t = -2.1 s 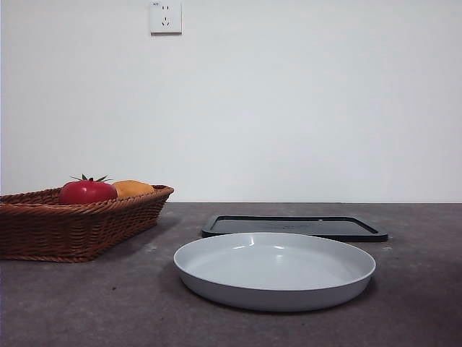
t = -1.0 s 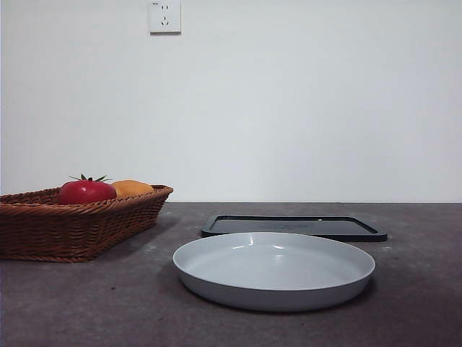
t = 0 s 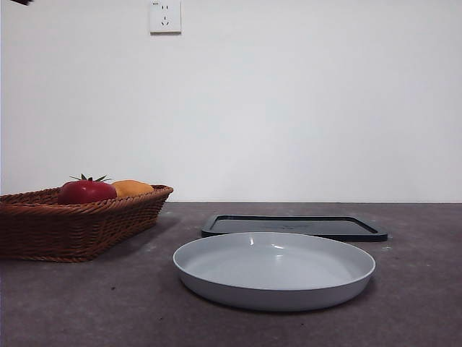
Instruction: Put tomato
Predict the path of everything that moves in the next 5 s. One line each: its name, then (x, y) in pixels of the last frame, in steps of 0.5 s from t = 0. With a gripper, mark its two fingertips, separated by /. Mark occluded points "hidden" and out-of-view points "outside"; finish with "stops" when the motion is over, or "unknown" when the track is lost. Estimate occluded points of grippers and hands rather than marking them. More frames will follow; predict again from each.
red tomato: (87, 205) (87, 205) (87, 205) (87, 205) (87, 205) (90, 190) (127, 136) (240, 181) (271, 222) (270, 236) (271, 236)
left gripper: (27, 4)/(32, 1) (57, 26)/(67, 17) (42, 50)/(98, 2) (2, 92)/(75, 72) (65, 165)/(123, 159) (65, 186)/(122, 188) (101, 135)/(161, 143) (210, 180)/(283, 186) (241, 213)/(317, 225) (228, 196)/(310, 197) (161, 106)/(226, 78)
right gripper: outside (416, 16)/(422, 21) (447, 39)/(460, 77) stops

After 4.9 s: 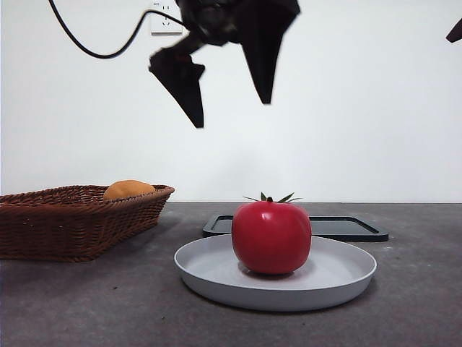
red tomato: (271, 236) (271, 236) (271, 236) (271, 236) (271, 236) (271, 236) (267, 211) (267, 182) (277, 196) (276, 204) (274, 205)
left gripper: (199, 127)/(266, 103) (66, 56)/(127, 17) (7, 53)/(68, 17) outside outside outside outside outside outside outside outside
right gripper: (448, 40)/(461, 80) (448, 40)/(461, 80) (448, 40)/(461, 79) (422, 45)/(455, 84) (280, 157)/(345, 173) (235, 217)/(308, 217) (235, 211)/(300, 208) (242, 180)/(292, 184) (255, 195)/(298, 198) (251, 196)/(301, 204) (256, 99)/(309, 112)

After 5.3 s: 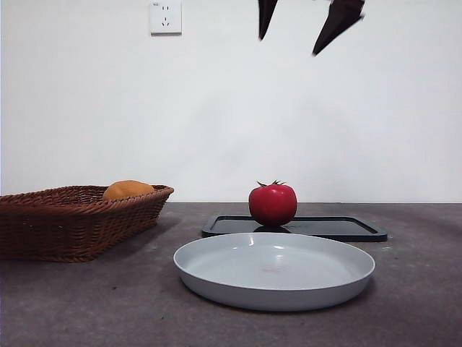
right gripper: (261, 40)/(314, 55) (376, 15)/(416, 34) outside outside outside outside outside outside outside outside outside

